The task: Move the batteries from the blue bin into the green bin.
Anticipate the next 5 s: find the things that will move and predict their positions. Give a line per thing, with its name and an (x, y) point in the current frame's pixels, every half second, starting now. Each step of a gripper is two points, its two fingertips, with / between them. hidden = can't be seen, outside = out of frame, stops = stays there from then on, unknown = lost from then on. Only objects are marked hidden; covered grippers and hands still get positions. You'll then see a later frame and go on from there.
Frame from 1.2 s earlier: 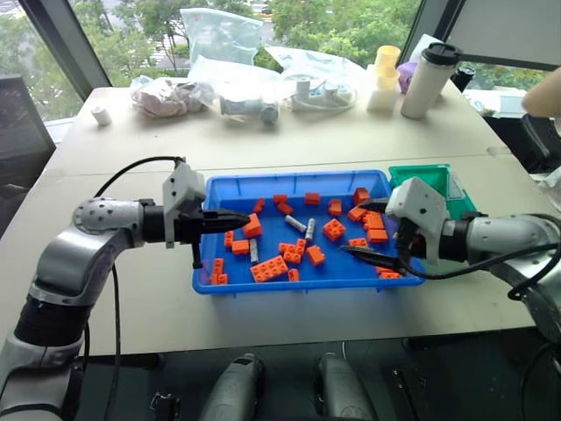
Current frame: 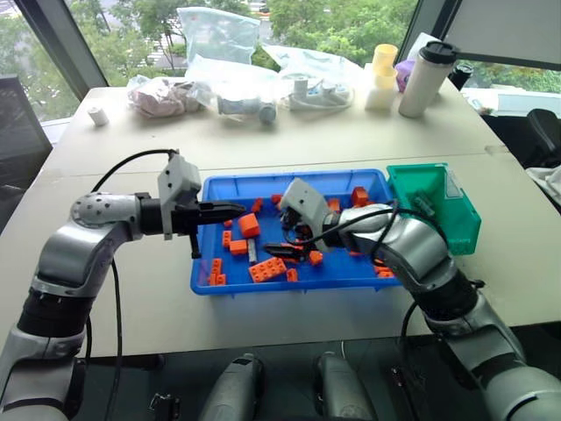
gray cylindrical battery: (252, 251) (246, 250) (275, 241) (359, 217) (417, 201) hidden hidden (421, 205) (422, 205) (416, 204) (414, 204)
gray cylindrical battery: hidden hidden hidden (288, 223) (288, 223) (290, 223) (291, 223) (319, 198) (398, 172) (438, 205) (414, 227)
gray cylindrical battery: hidden hidden hidden (303, 228) (303, 228) (304, 228) (306, 229) hidden (320, 232) stops
large orange brick: (249, 225) (241, 226) (231, 223) (225, 222) (225, 222) hidden (228, 222) (229, 221) (232, 220) hidden hidden
small orange brick: (238, 247) (234, 248) (228, 254) (219, 262) stops
left gripper: (245, 207)/(245, 210) (243, 209)/(242, 212) (244, 209)/(243, 213) (250, 208)/(249, 212) (256, 210)/(255, 213) (257, 211)/(256, 215) (256, 209)/(255, 212) (262, 203)/(262, 206) (275, 198)/(274, 202) (281, 202)/(280, 205) (279, 200)/(278, 204)
right gripper: (262, 247)/(278, 208) (239, 260)/(248, 236) (269, 247)/(273, 235) (357, 225)/(362, 214) (412, 206)/(429, 187) (353, 216)/(381, 186) (281, 238)/(297, 212) (311, 204)/(318, 190) (395, 179)/(404, 165) (423, 188)/(443, 170) (350, 198)/(379, 170)

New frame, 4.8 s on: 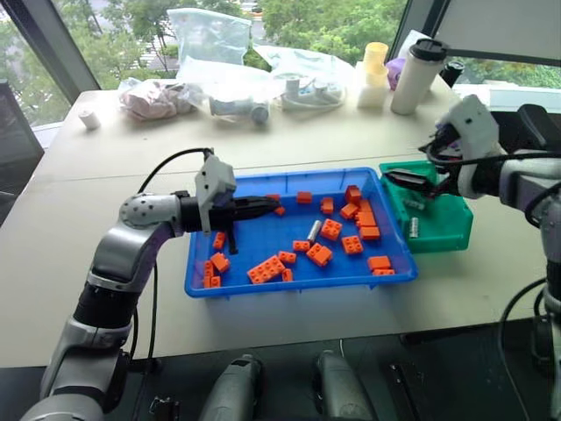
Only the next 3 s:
gray cylindrical battery: (414, 204) hidden hidden hidden hidden (427, 209) (421, 208)
gray cylindrical battery: (315, 231) (323, 232) (320, 232) (334, 209) (348, 186) (409, 170) (427, 210)
square orange brick: (330, 230) (337, 231) (335, 236) (336, 237) (338, 238) (339, 239) (335, 238)
right gripper: (383, 174)/(419, 148) (300, 235)/(320, 203) (307, 245)/(322, 218) (319, 221)/(337, 195) (332, 197)/(353, 173) (394, 176)/(420, 157) (424, 216)/(456, 189)

